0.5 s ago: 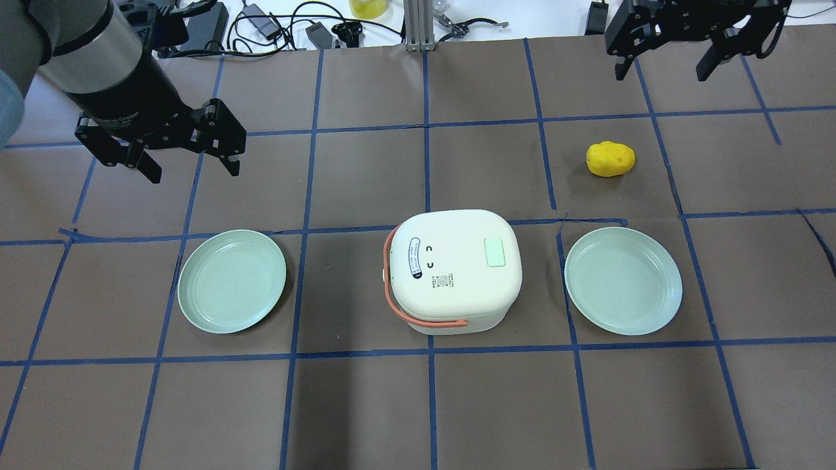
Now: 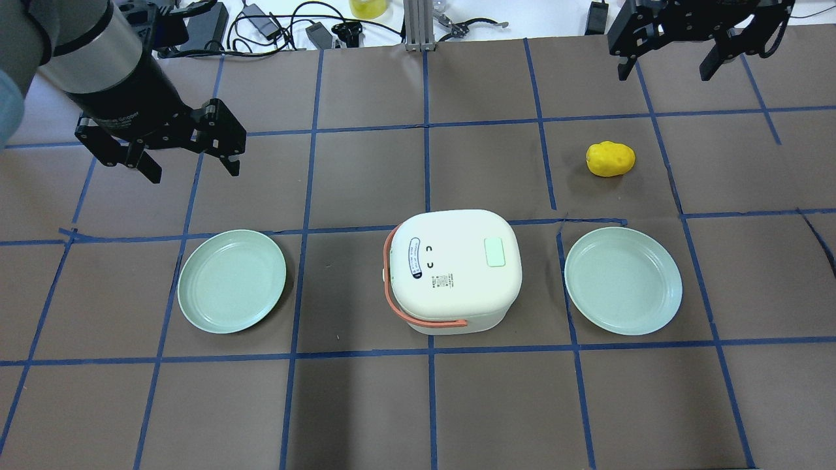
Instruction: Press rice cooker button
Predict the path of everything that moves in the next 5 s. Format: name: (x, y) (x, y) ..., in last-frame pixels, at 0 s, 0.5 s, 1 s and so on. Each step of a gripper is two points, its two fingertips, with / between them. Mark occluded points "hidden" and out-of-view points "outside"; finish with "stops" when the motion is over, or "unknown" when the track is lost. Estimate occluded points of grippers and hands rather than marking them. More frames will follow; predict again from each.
robot's right gripper: (624, 74)/(700, 74) (625, 73)/(701, 74) (625, 73)/(701, 73) (625, 73)/(701, 74) (623, 74)/(699, 75) (589, 131)/(644, 131) (542, 216)/(542, 216) (508, 248)/(508, 248) (501, 254)/(501, 254) (500, 255)/(500, 255) (489, 237)/(521, 237)

